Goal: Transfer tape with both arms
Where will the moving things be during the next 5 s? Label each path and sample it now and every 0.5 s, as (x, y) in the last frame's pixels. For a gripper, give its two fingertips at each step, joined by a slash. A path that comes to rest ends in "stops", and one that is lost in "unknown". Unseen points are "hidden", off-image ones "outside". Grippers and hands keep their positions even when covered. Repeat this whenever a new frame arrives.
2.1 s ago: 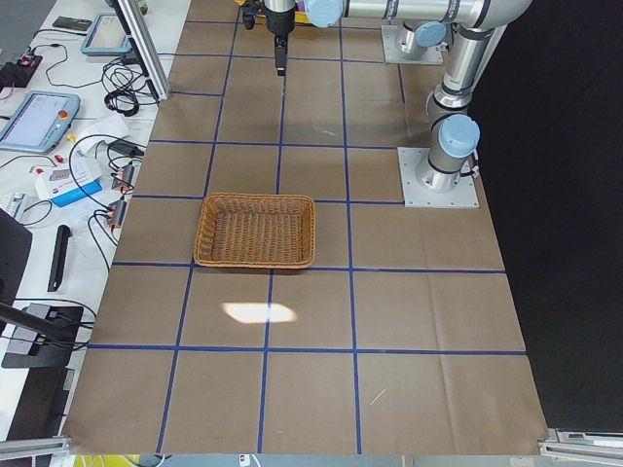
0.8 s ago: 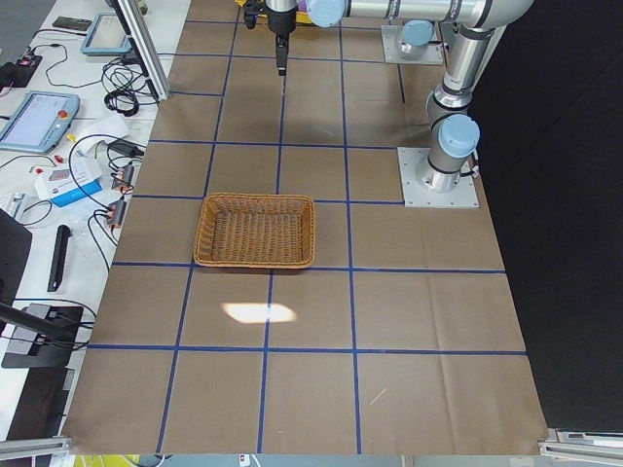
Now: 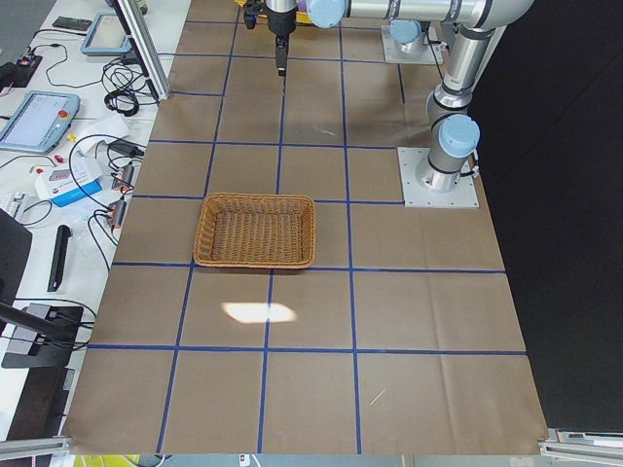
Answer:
yellow tape roll: hidden hidden hidden hidden hidden hidden hidden (309, 67) (310, 84) (311, 103) (311, 103)
robot's left gripper: (283, 76)/(284, 56) (282, 76)/(284, 57) (282, 76)/(284, 56) (282, 76)/(284, 56) (282, 76)/(283, 56) (281, 76)/(283, 56) (282, 76)/(283, 56) (281, 76)/(283, 56) (282, 76)/(283, 56) (285, 80)/(286, 60) (297, 84)/(296, 67)
robot's right gripper: outside outside outside outside outside outside (288, 10)/(287, 7) (305, 56)/(304, 53) (314, 85)/(313, 80) (299, 61)/(298, 47) (297, 13)/outside

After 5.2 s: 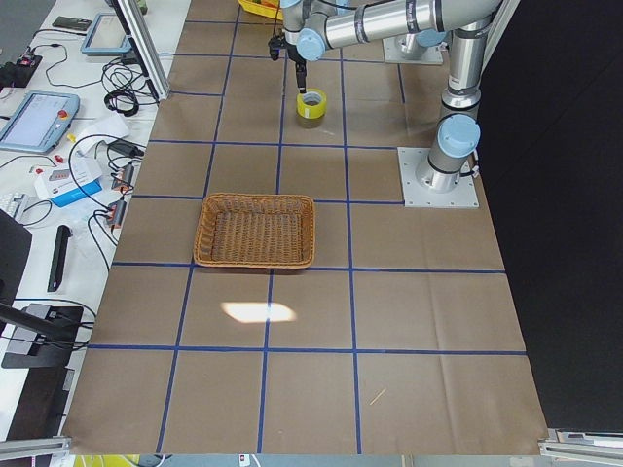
yellow tape roll: (311, 103) (311, 103) (307, 100) (302, 97) (291, 108) (265, 149) (249, 184) (247, 206) (246, 229) (245, 239) (245, 239)
robot's left gripper: (304, 93)/(303, 77) (307, 108)/(308, 92) (310, 113)/(311, 101) (309, 108)/(309, 105) (292, 107)/(292, 103) (260, 137)/(260, 132) (244, 216)/(245, 211) (249, 246)/(252, 235) (251, 188)/(258, 165) (281, 98)/(285, 79) (298, 73)/(301, 54)
robot's right gripper: (298, 0)/outside outside outside outside outside outside outside outside outside outside outside

